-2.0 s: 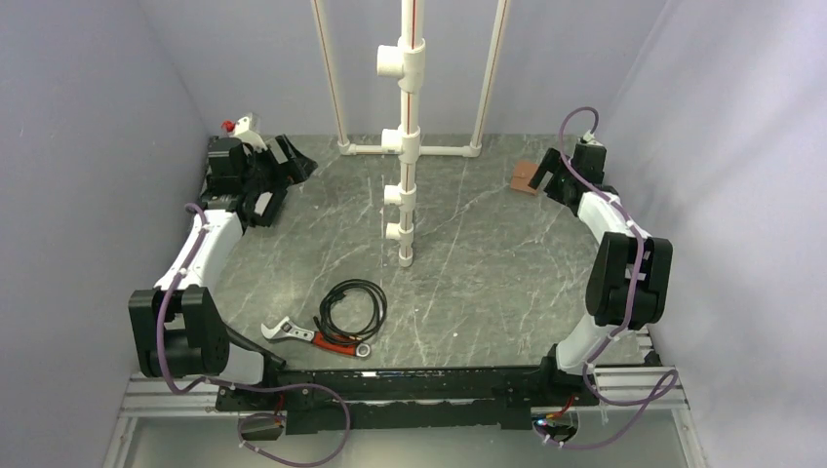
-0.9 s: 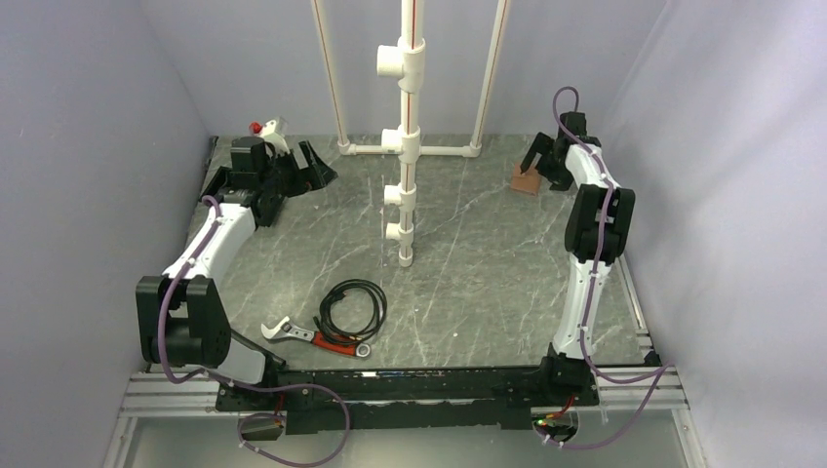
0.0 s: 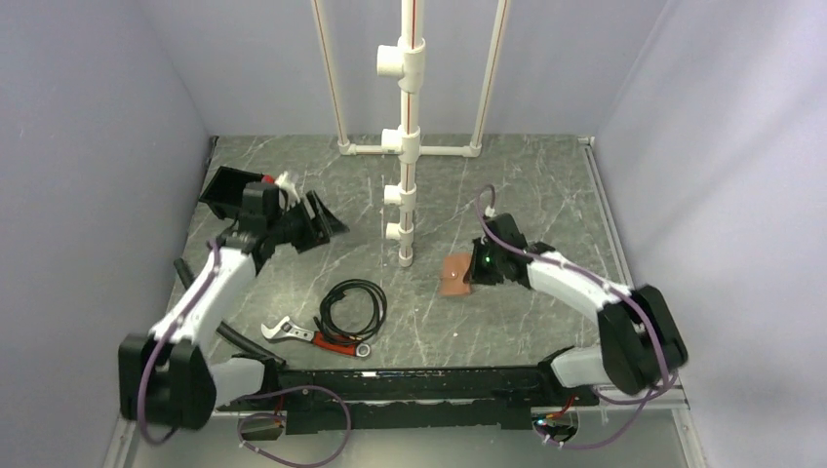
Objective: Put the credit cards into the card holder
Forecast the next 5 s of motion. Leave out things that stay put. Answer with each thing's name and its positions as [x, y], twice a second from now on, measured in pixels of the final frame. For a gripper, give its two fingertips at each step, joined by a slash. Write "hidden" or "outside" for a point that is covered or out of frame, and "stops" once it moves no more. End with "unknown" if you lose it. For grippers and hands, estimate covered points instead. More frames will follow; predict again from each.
brown card holder with blue sleeves: [456, 274] [439, 314] [441, 314] [443, 313] [444, 312] [447, 312] [448, 312] [452, 311] [455, 308] stops
robot's left gripper: [331, 239]/[348, 229] [395, 337]/[413, 340] [427, 316]/[429, 316] [430, 317]/[430, 317] [430, 315]/[443, 314] [432, 312]/[447, 311] [439, 310]/[442, 310] [419, 309]/[419, 309] [443, 289]/[443, 289] [445, 287]/[445, 287] [436, 291]/[436, 291]
robot's right gripper: [467, 280]/[467, 280] [446, 316]/[459, 317] [445, 305]/[461, 309] [447, 311]/[450, 312] [452, 308]/[453, 309] [453, 308]/[454, 308] [456, 309]/[457, 309] [454, 304]/[466, 307] [447, 290]/[475, 289] [457, 294]/[474, 296] [453, 298]/[479, 301]

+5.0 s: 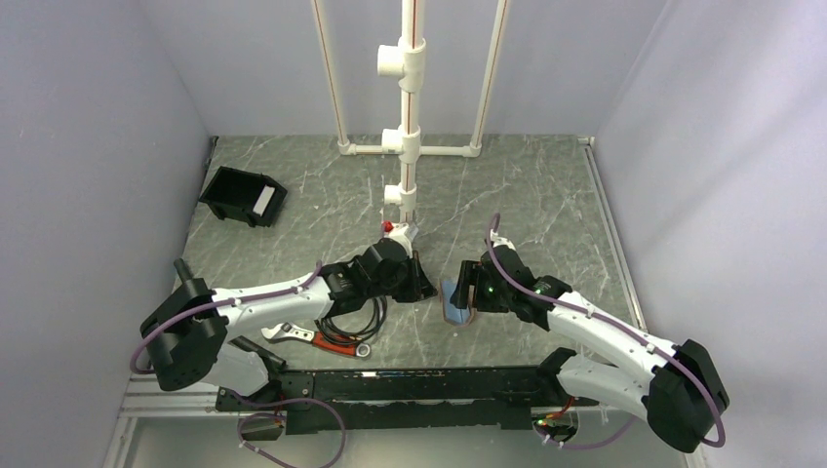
robot's left gripper: [436, 291]/[436, 291] [436, 291]/[436, 291] [436, 292]/[436, 292] [434, 291]/[434, 291] [420, 297]/[428, 296] [406, 313]/[423, 310] [403, 318]/[419, 314] [413, 312]/[413, 312] [418, 309]/[418, 309] [414, 314]/[414, 314] [410, 316]/[410, 316]
robot's right gripper: [453, 299]/[479, 301] [446, 300]/[475, 301] [446, 303]/[472, 303] [454, 303]/[467, 303] [461, 305]/[463, 305] [464, 307]/[478, 310] [437, 295]/[464, 291] [441, 314]/[464, 311] [431, 313]/[461, 307] [425, 313]/[459, 304] [432, 309]/[451, 306]

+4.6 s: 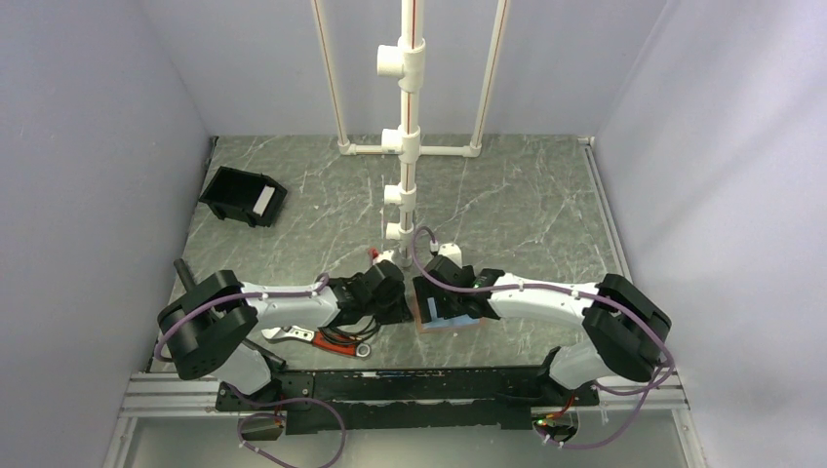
robot's left gripper: [412, 316]/[412, 316] [410, 315]/[410, 315] [435, 307]/[435, 307] [431, 311]/[431, 311] [429, 311]/[429, 311] [355, 263]/[382, 256] [246, 214]/[277, 197] [241, 188]/[272, 180] [253, 198]/[282, 189] [262, 197]/[282, 189] [264, 194]/[277, 189]
robot's right gripper: [424, 312]/[458, 305] [440, 311]/[448, 310] [443, 311]/[450, 311] [463, 302]/[487, 303] [453, 303]/[462, 304] [464, 300]/[475, 301] [457, 294]/[470, 293] [450, 301]/[461, 300] [446, 304]/[453, 305] stops

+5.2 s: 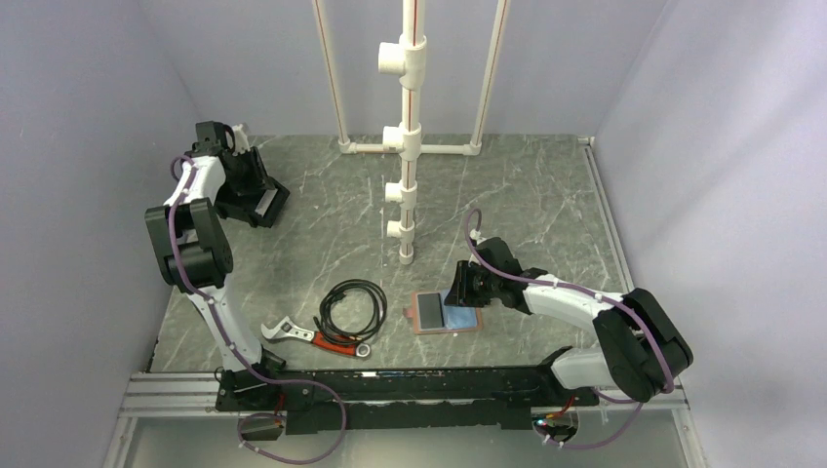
black plastic card bin: [247, 195] [247, 195] [249, 196] [252, 197] [255, 198] [259, 199] [262, 200] stops
black credit card: hidden hidden hidden hidden hidden hidden hidden hidden hidden [377, 297] [446, 327]
robot's left gripper: [264, 191]/[274, 187] [260, 194]/[279, 187] [259, 203]/[286, 193] [270, 201]/[285, 194] [272, 198]/[282, 193] [277, 196]/[284, 192] [278, 195]/[280, 194] [281, 186]/[281, 186] [274, 192]/[274, 192] [382, 312]/[382, 312] [448, 318]/[448, 318]
robot's right gripper: [446, 301]/[453, 302] [447, 301]/[453, 302] [447, 301]/[453, 302] [447, 301]/[453, 302] [447, 301]/[453, 302] [447, 301]/[453, 302] [447, 301]/[453, 302] [447, 301]/[453, 301] [448, 297]/[454, 297] [460, 304]/[473, 305] [478, 306]/[486, 308]

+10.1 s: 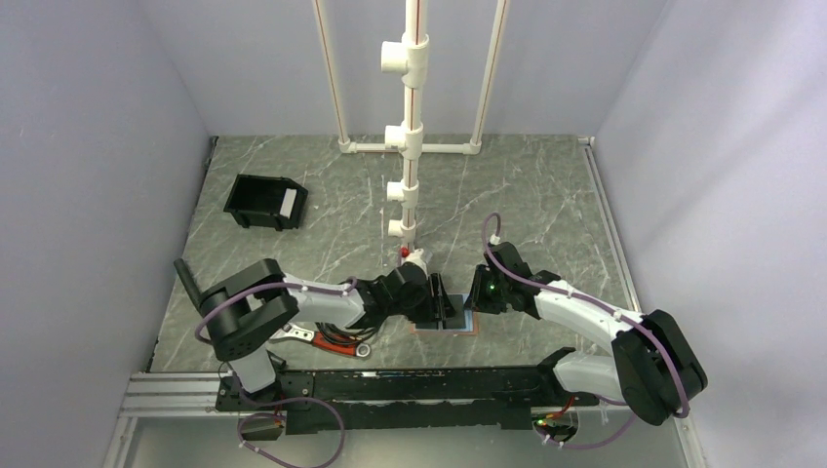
black credit card: [454, 312] [456, 313] [457, 314] [457, 314] [457, 313] [449, 312] [431, 312] stops
robot's left gripper: [441, 316]/[457, 314] [443, 317]/[462, 313] [451, 319]/[451, 319] [447, 318]/[447, 318] [447, 318]/[447, 318] [436, 315]/[441, 314] [383, 290]/[395, 286] [323, 275]/[347, 266] [259, 197]/[292, 181] [265, 196]/[293, 184] [283, 202]/[306, 191]
robot's right gripper: [465, 306]/[471, 308] [468, 310]/[480, 312] [469, 308]/[474, 309] [466, 311]/[473, 314] [464, 311]/[470, 313] [452, 309]/[462, 312] [430, 313]/[442, 314] [448, 307]/[466, 309] [441, 306]/[467, 303] stops

